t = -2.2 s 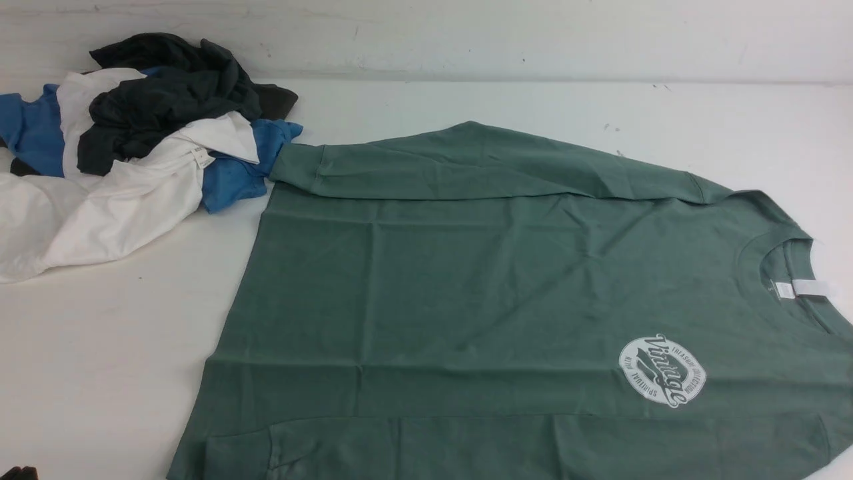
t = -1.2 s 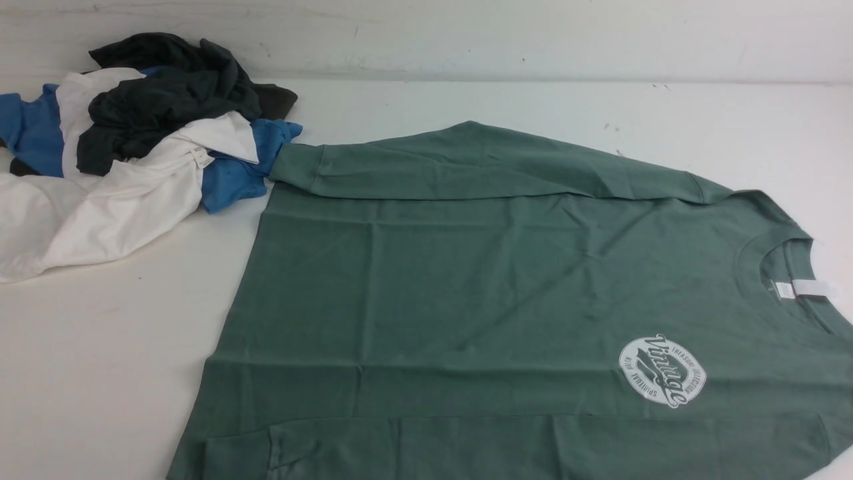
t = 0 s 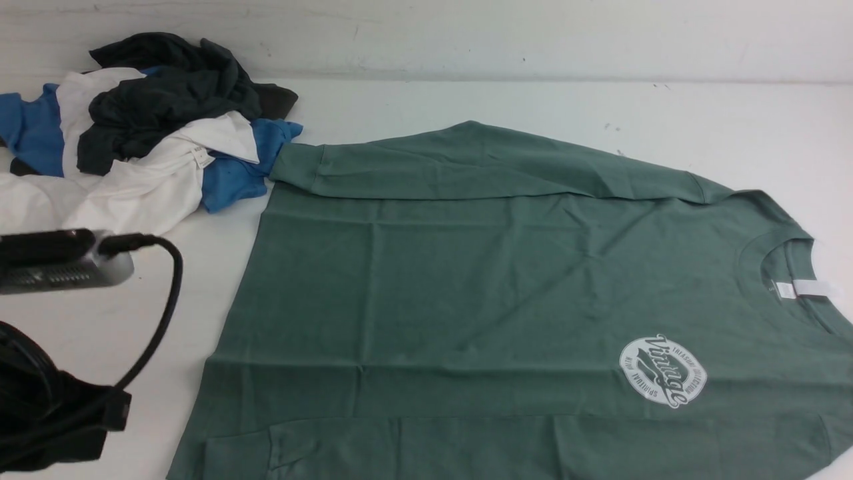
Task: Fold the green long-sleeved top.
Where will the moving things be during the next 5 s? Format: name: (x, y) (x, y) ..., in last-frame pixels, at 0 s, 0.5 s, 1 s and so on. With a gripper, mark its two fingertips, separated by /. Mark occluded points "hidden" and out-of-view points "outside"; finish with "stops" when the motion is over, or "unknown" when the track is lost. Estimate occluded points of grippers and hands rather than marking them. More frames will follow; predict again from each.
green long-sleeved top: (513, 327) (513, 327) (513, 327) (513, 327) (512, 327) (505, 324) (480, 308) (477, 307) (484, 312) stops
robot's left gripper: (87, 442)/(87, 442) (209, 462)/(209, 462) (216, 436)/(220, 438) (196, 451)/(237, 461) (213, 457)/(230, 461) (192, 441)/(194, 441) (226, 131)/(229, 131) (252, 163)/(254, 163) (257, 196)/(259, 197) (253, 197)/(255, 198) (252, 202)/(254, 203)
robot's right gripper: outside outside (846, 364)/(846, 364) (834, 376)/(834, 376) (834, 376)/(834, 376) (834, 376)/(834, 376) (829, 374)/(829, 374) (826, 373)/(827, 373) (819, 345)/(819, 345) (632, 399)/(651, 385) (561, 431)/(599, 393)

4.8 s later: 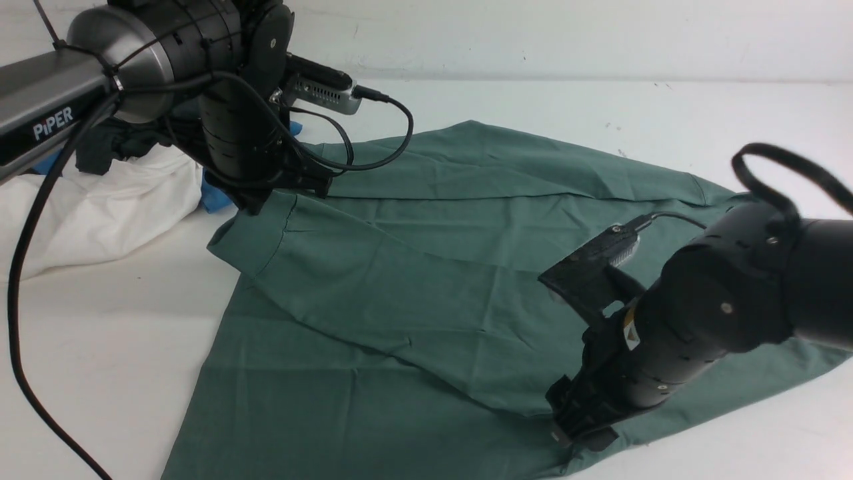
green long-sleeved top: (488, 315) (488, 315) (500, 320) (513, 332) stops
robot's left gripper: (251, 201)/(253, 201) (260, 212)/(262, 213) (262, 214)/(264, 215) (265, 243)/(267, 244) (245, 238)/(268, 247) (240, 171)/(268, 169) (265, 198)/(288, 195) (278, 196)/(299, 193) (282, 176)/(284, 176) (271, 161)/(273, 161) (290, 123)/(292, 123)
robot's right gripper: (567, 424)/(610, 386) (577, 416)/(584, 409) (648, 446)/(650, 445) (656, 478)/(666, 473) outside/(692, 476) outside/(691, 475) outside/(688, 475) outside/(679, 466) outside/(673, 470) (639, 449)/(679, 421) (748, 271)/(751, 270)

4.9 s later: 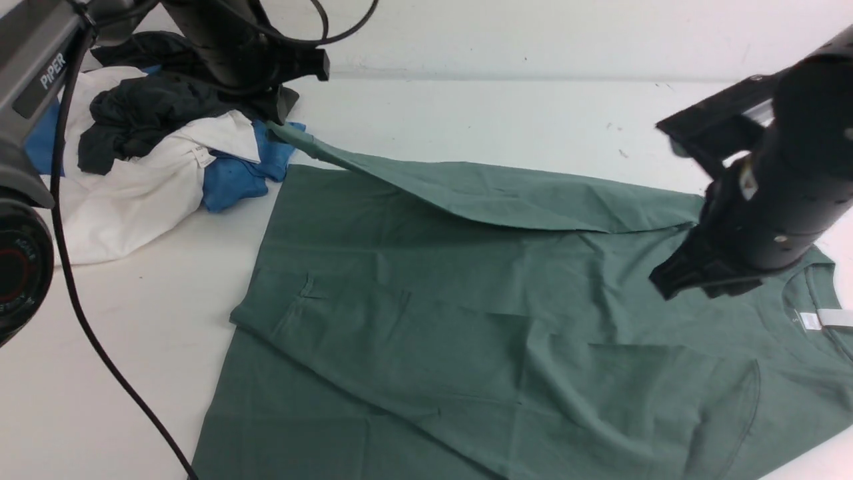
green long-sleeved top: (513, 336) (513, 341) (513, 343) (513, 344) (513, 344) (513, 344) (513, 344) (512, 344) (498, 350) (486, 356) (486, 351)
robot's left gripper: (280, 115)/(282, 115) (235, 225)/(237, 226) (221, 349)/(224, 350) (197, 354)/(236, 361) outside outside outside outside outside outside outside
robot's right gripper: (710, 283)/(720, 278) (795, 267)/(795, 267) (737, 252)/(737, 252) (739, 263)/(740, 263) (740, 306)/(740, 306) (691, 314)/(691, 314) (658, 333)/(658, 333) (658, 333)/(659, 333) (643, 463)/(644, 462) outside outside

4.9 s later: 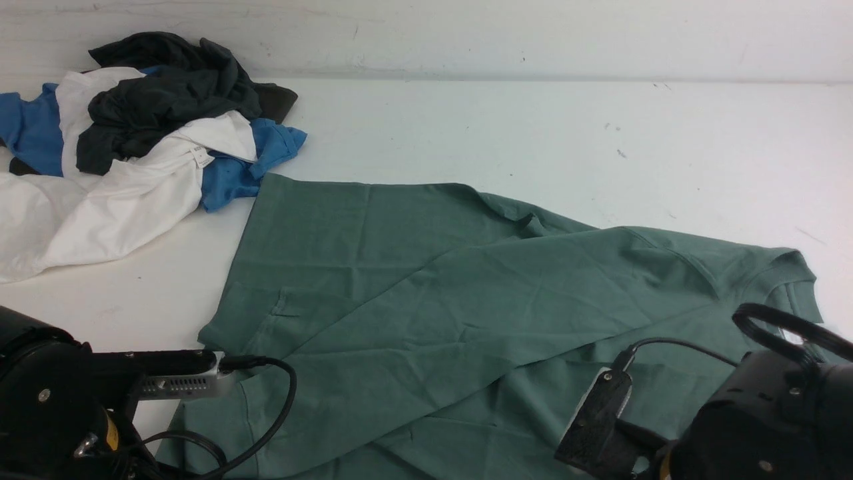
green long-sleeved top: (486, 356) (486, 328) (486, 301) (485, 273) (493, 279) (498, 283) (498, 283) (498, 283) (495, 281) (489, 277) (485, 276)
robot's left gripper: outside outside (170, 233)/(172, 232) (202, 168)/(204, 167) (231, 205)/(233, 204) (208, 194)/(232, 190) (273, 158)/(273, 158) (228, 199)/(243, 200) (244, 220)/(264, 221) (244, 180)/(247, 180) (235, 189)/(247, 190)
robot's right gripper: outside outside (674, 290)/(676, 287) (611, 198)/(613, 196) (572, 212)/(574, 210) (548, 200)/(580, 182) (618, 185)/(625, 182) (608, 184)/(608, 184) (605, 185)/(605, 185) (603, 183)/(603, 183) (587, 194)/(587, 194)

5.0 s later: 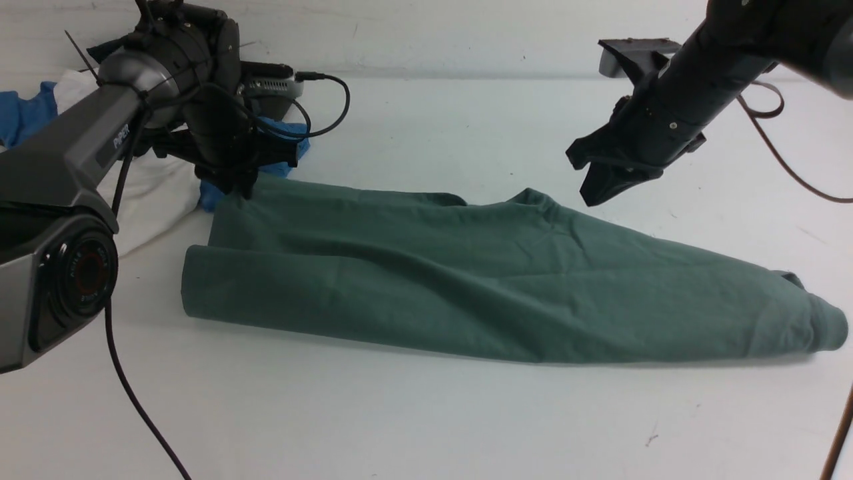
green long-sleeved top: (485, 276) (485, 277) (477, 271) (470, 264) (465, 253) (461, 239) (466, 242) (473, 255) stops
robot's left gripper: (235, 189)/(247, 190) (234, 195)/(249, 197) (254, 172)/(254, 172) (253, 91)/(253, 91) (251, 118)/(251, 118) (230, 102)/(230, 102) (245, 140)/(246, 140) (181, 124)/(217, 131) (243, 162)/(243, 162) (245, 279)/(245, 279) (242, 281)/(242, 281)
robot's right gripper: (587, 194)/(587, 194) (587, 196)/(587, 196) (583, 193)/(584, 193) (570, 162)/(574, 161) (534, 198)/(568, 189) (555, 168)/(557, 168) (553, 170)/(558, 168) (553, 161)/(592, 149) (763, 186)/(765, 185) (760, 277)/(789, 280) (738, 280)/(770, 283)

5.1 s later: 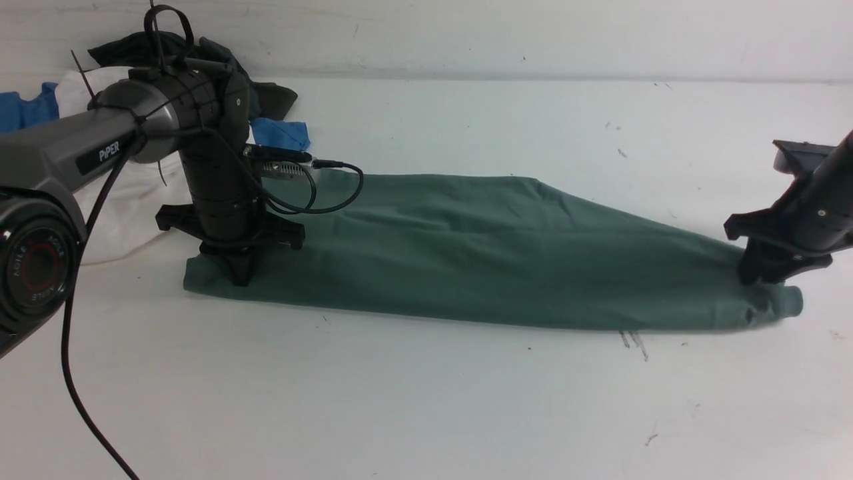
green long-sleeved top: (472, 251) (476, 247) (476, 253) (476, 253) (470, 253) (465, 252) (465, 252) (465, 252) (456, 253) (441, 251) (441, 251)
robot's left gripper: (241, 281)/(241, 281) (241, 281)/(241, 281) (235, 255)/(235, 255) (261, 196)/(261, 196) (246, 237)/(246, 237) (200, 176)/(200, 176) (228, 211)/(253, 211) (225, 229)/(256, 231) (231, 211)/(232, 211) (215, 194)/(218, 194) (133, 178)/(166, 186)
robot's right gripper: (746, 278)/(763, 280) (787, 258)/(790, 258) (786, 264)/(817, 266) (747, 214)/(785, 219) (742, 218)/(745, 219) (735, 218)/(738, 218) (733, 217)/(736, 217) (730, 217)/(733, 217) (723, 216)/(726, 216) (718, 214)/(721, 215) (708, 213)/(711, 213)

